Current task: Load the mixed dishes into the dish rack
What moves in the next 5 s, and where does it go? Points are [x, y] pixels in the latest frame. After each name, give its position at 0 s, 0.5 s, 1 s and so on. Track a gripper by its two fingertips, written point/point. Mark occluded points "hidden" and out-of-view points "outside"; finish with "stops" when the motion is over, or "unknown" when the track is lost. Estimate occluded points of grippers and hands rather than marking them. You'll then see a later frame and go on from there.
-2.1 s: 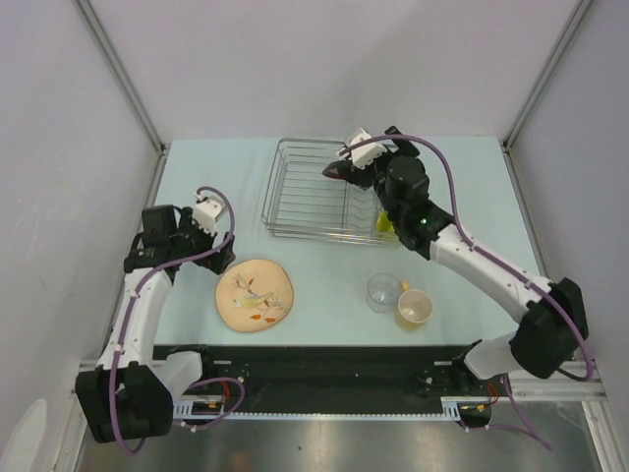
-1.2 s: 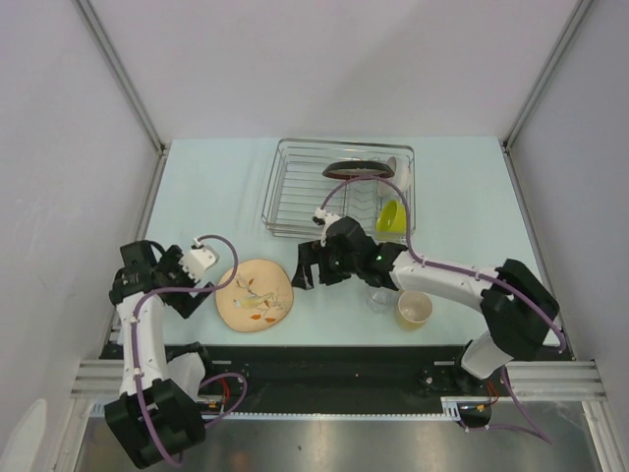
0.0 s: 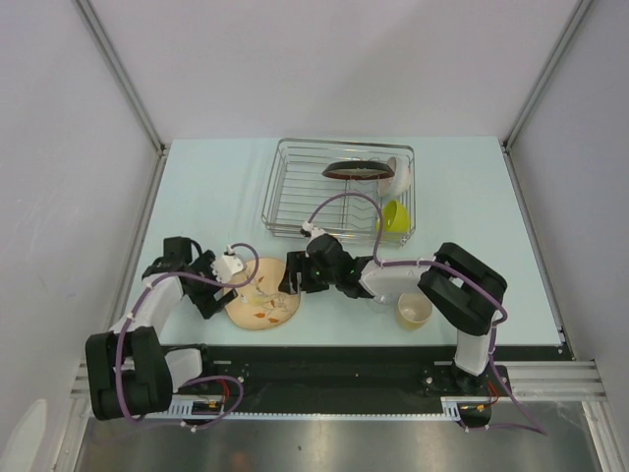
beige plate with bird pattern: [261, 293] [267, 287] [268, 286] [299, 291] [327, 227] [341, 176] [353, 172] [358, 174] [359, 178] [359, 185] [358, 186]
robot's left gripper: [206, 282]/[222, 309] [214, 275]/[228, 301] [214, 273]/[228, 300] [203, 234]/[226, 256] [212, 230]/[233, 244] [215, 237]/[236, 250] stops
robot's right gripper: [280, 288]/[300, 285] [288, 279]/[296, 278] [295, 276]/[295, 276] [313, 282]/[313, 282] [350, 212]/[350, 212] [368, 149]/[368, 149] [366, 155]/[366, 155] [371, 168]/[371, 168] [366, 171]/[366, 171] [361, 179]/[361, 179] [360, 180]/[360, 180]

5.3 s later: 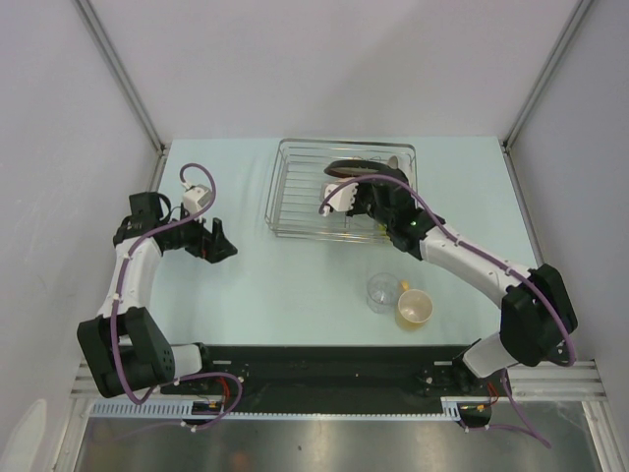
beige plate with bird pattern: [358, 187] [354, 193] [354, 198] [354, 202] [354, 202] [354, 202] [353, 203] [352, 210] [352, 215] stops
dark red-rimmed plate: [360, 169] [358, 166] [358, 165] [358, 165] [358, 165] [358, 165] [356, 166] [351, 171] [349, 176] stops
robot's left gripper: [215, 238]/[237, 250] [214, 237]/[236, 249] [214, 236]/[235, 248] [213, 236]/[235, 248] [231, 182]/[255, 196] [253, 188]/[277, 199] [253, 196]/[277, 208] [245, 205]/[270, 221] [242, 218]/[267, 235] [240, 222]/[265, 240] [228, 200]/[257, 221]
robot's right gripper: [360, 181]/[360, 181] [356, 186]/[356, 186] [352, 206]/[355, 198] [358, 213]/[376, 182] [401, 164]/[437, 158] [406, 194]/[439, 198] [404, 204]/[436, 208] [406, 224]/[438, 228] [413, 229]/[446, 234] [396, 243]/[431, 242] [370, 280]/[405, 272]

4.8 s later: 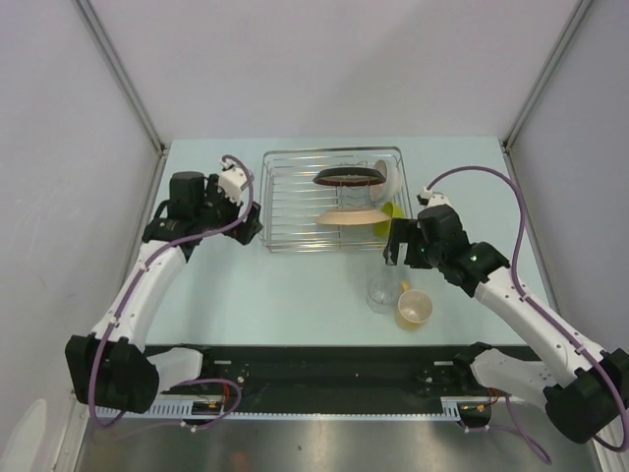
clear glass: [382, 292] [382, 292] hidden hidden hidden [337, 280] [304, 236] [286, 226] [277, 226] [268, 226] [268, 219]
robot's left gripper: [235, 207]/[262, 226] [223, 206]/[252, 227] [220, 210]/[250, 231] [221, 214]/[251, 234] [220, 216]/[250, 235] [228, 210]/[256, 226] [260, 217]/[263, 221] [264, 224]/[262, 226] [268, 228]/[265, 229] [268, 226]/[266, 228] [268, 221]/[267, 223]
robot's right gripper: [385, 254]/[418, 255] [375, 287]/[411, 278] [358, 308]/[385, 294] [355, 298]/[378, 288] [366, 295]/[366, 295] [335, 273]/[335, 273] [311, 231]/[311, 231] [298, 219]/[298, 219] [287, 211]/[287, 211] [280, 216]/[280, 216] [280, 215]/[280, 215]

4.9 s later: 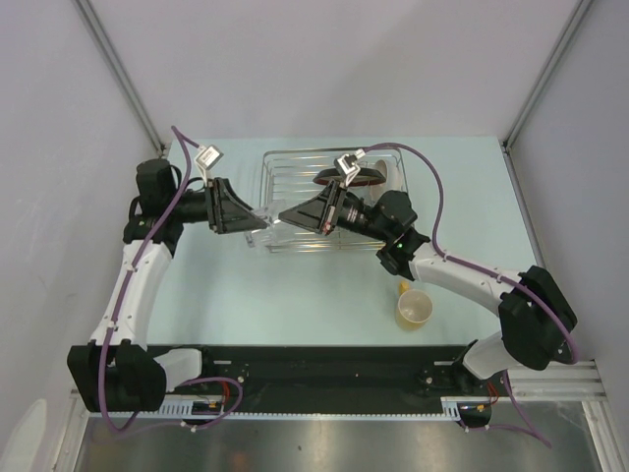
clear glass: [267, 223] [269, 204] [262, 188] [277, 188] [282, 191] stops
robot's left gripper: [268, 221]/[267, 223] [265, 201]/[269, 201] [253, 185]/[271, 188] [277, 179]/[296, 187] [275, 188]/[293, 197] [275, 187]/[294, 197] [273, 184]/[297, 199] [245, 156]/[276, 173] [232, 199]/[261, 214] stops
robot's right gripper: [280, 215]/[280, 215] [287, 209]/[289, 212] [339, 200]/[349, 204] [374, 208]/[384, 211] [383, 214]/[393, 220] [385, 215]/[394, 220] [384, 224]/[395, 229] [350, 298]/[375, 294] [385, 306]/[414, 304] [398, 308]/[420, 308] [390, 307]/[401, 306]

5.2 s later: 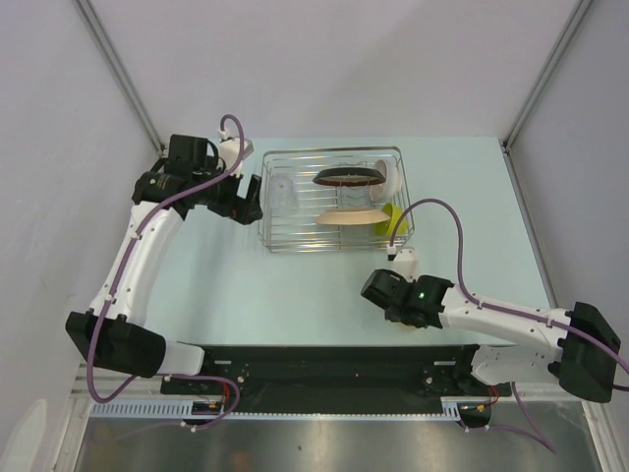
yellow mug: [414, 308] [407, 309] [361, 242] [318, 218] [305, 212] [297, 212] [293, 211] [276, 185] [268, 197] [276, 205] [281, 211]
robot's left gripper: [232, 200]/[261, 214] [233, 200]/[262, 213] [252, 208]/[264, 212] [267, 216]/[266, 218] [286, 219]/[284, 224] [293, 218]/[292, 221] [296, 218]/[296, 219] [265, 189]/[280, 194] [254, 195]/[273, 210] [270, 198]/[287, 216] [272, 207]/[287, 226]
robot's right gripper: [393, 308]/[399, 308] [393, 309]/[393, 309] [360, 238]/[361, 238] [320, 209]/[320, 209] [314, 206]/[314, 206] [304, 207]/[304, 207] [300, 208]/[300, 208] [345, 191]/[347, 196] [378, 207]/[381, 212] [384, 216]/[387, 221] [391, 216]/[393, 222]

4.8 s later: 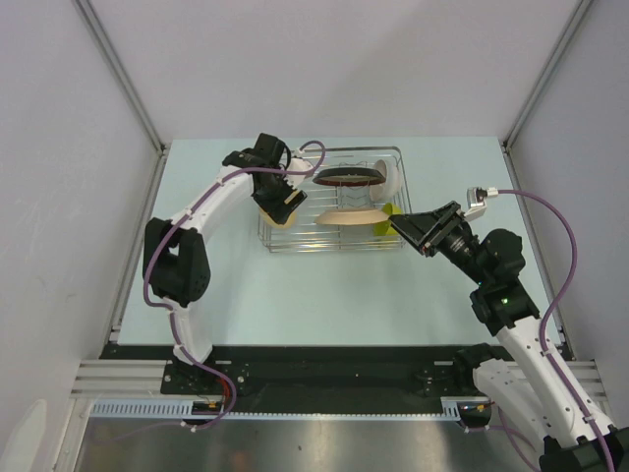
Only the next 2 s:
robot's left gripper: [268, 203]/[285, 221] [275, 208]/[290, 228] [272, 202]/[290, 227] [258, 187]/[281, 214] [225, 209]/[258, 229]
robot's right gripper: [391, 216]/[393, 221] [391, 217]/[393, 222] [393, 218]/[394, 224] [389, 221]/[397, 234] [378, 226]/[409, 233]

